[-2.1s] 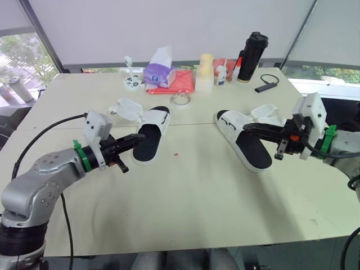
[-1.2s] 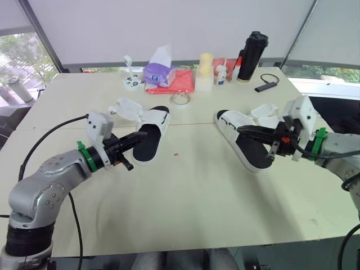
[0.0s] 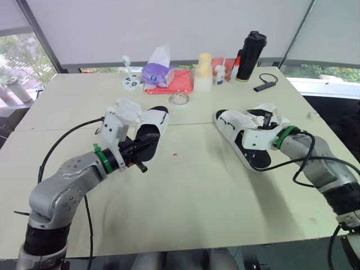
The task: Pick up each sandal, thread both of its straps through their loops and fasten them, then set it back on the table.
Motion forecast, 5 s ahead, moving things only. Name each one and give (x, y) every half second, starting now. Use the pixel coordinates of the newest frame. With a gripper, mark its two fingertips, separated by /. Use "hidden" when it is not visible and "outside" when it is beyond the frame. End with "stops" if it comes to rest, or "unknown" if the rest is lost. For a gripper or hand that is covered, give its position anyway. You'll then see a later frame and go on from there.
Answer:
white and black sandal: (247, 135) (242, 133) (243, 133) (233, 143) (218, 167) (217, 173) (215, 164) stops
left gripper: (160, 135)/(159, 137) (158, 134)/(157, 136) (158, 134)/(157, 136) (157, 132)/(156, 134) (158, 129)/(157, 131) (163, 128)/(162, 130) (165, 127)/(164, 129) (168, 130)/(167, 132) (173, 145)/(172, 147) (179, 164)/(178, 167) (186, 168)/(185, 170)
right gripper: (246, 111)/(239, 134) (240, 108)/(233, 132) (228, 109)/(228, 126) (216, 132)/(217, 138) (199, 169)/(201, 171) (198, 179)/(200, 180) (197, 166)/(200, 168) (196, 160)/(201, 166) (206, 145)/(212, 160) (229, 121)/(227, 151) (222, 125)/(224, 141)

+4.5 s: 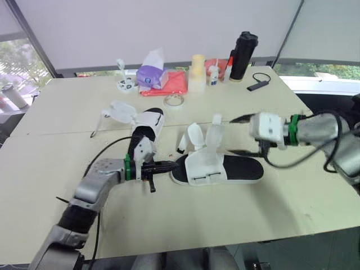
white and black sandal: (213, 163) (214, 163) (215, 164) (215, 164) (215, 164) (215, 164) (215, 164) (216, 166) (218, 169) (221, 170) (221, 170)
left gripper: (179, 164)/(178, 167) (186, 168)/(185, 170) (192, 171)/(192, 173) (192, 170)/(192, 173) (192, 170)/(192, 173) (193, 170)/(193, 173) (193, 170)/(193, 173) (193, 171)/(193, 173) (194, 171)/(194, 174) stops
right gripper: (229, 121)/(227, 151) (222, 125)/(224, 141) (215, 129)/(220, 131) (202, 119)/(214, 125) (200, 98)/(210, 110) (202, 85)/(209, 97) (204, 98)/(207, 101) (207, 175)/(208, 178) (219, 198)/(233, 224) (228, 191)/(230, 215) (221, 192)/(219, 206)

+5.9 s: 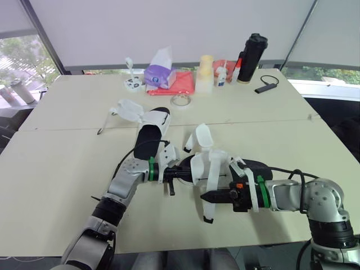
right gripper: (202, 197)/(200, 196) (207, 179)/(204, 178) (211, 160)/(209, 159) (211, 155)/(209, 155) (210, 158)/(208, 157) (213, 162)/(210, 162) (214, 170)/(212, 170) (217, 175)/(214, 178) (226, 168)/(222, 185) (237, 177)/(236, 194) (228, 189)/(222, 201)

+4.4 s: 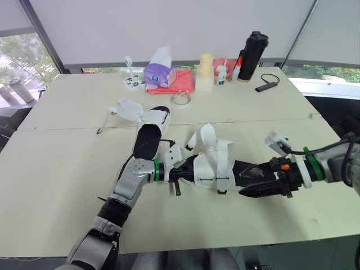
white and black sandal: (224, 170) (224, 170) (224, 170) (224, 170) (225, 171) (226, 172) (227, 169) (228, 163) (227, 163) (227, 162) (225, 165)
right gripper: (239, 175)/(238, 192) (230, 187)/(225, 200) (221, 190)/(216, 197) (211, 190)/(209, 191) (214, 190)/(212, 191) (217, 191)/(214, 192) (215, 178)/(212, 179) (211, 156)/(209, 155) (213, 139)/(211, 135) (234, 144)/(224, 148) (228, 161)/(219, 167)

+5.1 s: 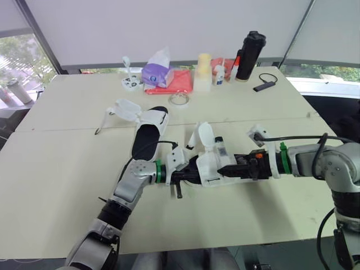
right gripper: (225, 165)/(217, 171) (237, 157)/(226, 168) (218, 150)/(213, 148) (210, 154)/(206, 153) (214, 146)/(211, 145) (216, 142)/(213, 141) (215, 144)/(213, 143) (215, 148)/(212, 150) (213, 144)/(210, 147) (209, 134)/(206, 135) (205, 124)/(202, 122)

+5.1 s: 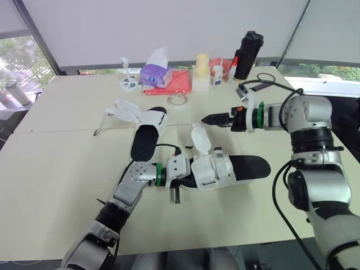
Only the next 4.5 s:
white and black sandal: (221, 168) (221, 168) (221, 168) (221, 168) (221, 168) (223, 168) (228, 172) (228, 174) (227, 176) (229, 177)
right gripper: (204, 121)/(201, 120) (194, 135)/(188, 133) (187, 139)/(179, 136) (184, 124)/(177, 122) (181, 117)/(178, 115) (184, 124)/(181, 123) (185, 159)/(183, 161) (182, 177)/(182, 180) (186, 187)/(191, 201) (209, 204)/(226, 232)

